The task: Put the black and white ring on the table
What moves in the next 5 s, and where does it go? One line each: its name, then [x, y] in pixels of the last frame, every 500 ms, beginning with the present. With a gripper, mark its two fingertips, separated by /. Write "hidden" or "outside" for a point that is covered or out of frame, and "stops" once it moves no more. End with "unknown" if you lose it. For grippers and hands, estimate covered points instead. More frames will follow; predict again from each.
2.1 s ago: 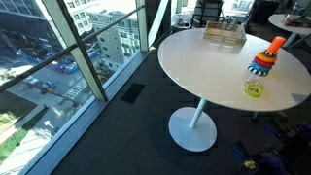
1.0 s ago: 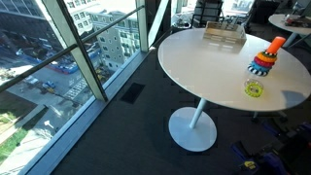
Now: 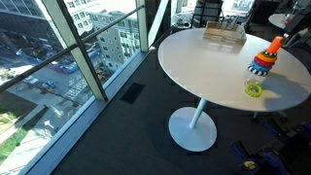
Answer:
small black and white striped ring: [271, 53] [271, 53] [271, 53] [271, 53] [271, 53] [271, 53] [270, 53] [270, 52] [269, 51] [274, 44] [280, 35]
gripper: [301, 43]/[283, 45] [297, 42]/[277, 42] [295, 42]/[275, 41] [296, 45]/[274, 44] [294, 51]/[272, 49] [286, 52]/[266, 51] [282, 53]/[263, 52] [277, 55]/[262, 53] [275, 54]/[262, 53] [278, 49]/[265, 48] [284, 40]/[271, 38]

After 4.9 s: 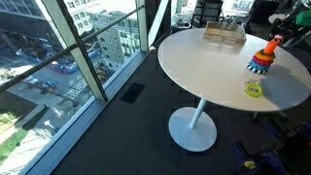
small black and white striped ring: [278, 38] [282, 28] [270, 37] [257, 54] [247, 65] [244, 72] [241, 77] [236, 78] stops
gripper: [282, 43]/[269, 41] [286, 35]/[273, 32] [275, 43]/[262, 42] [263, 57]/[251, 57] [254, 67]/[243, 68] [251, 73]/[239, 74] [249, 79]/[238, 79] [252, 78]/[236, 79] [256, 76]/[239, 77] [270, 69]/[251, 72] [292, 57]/[271, 61]

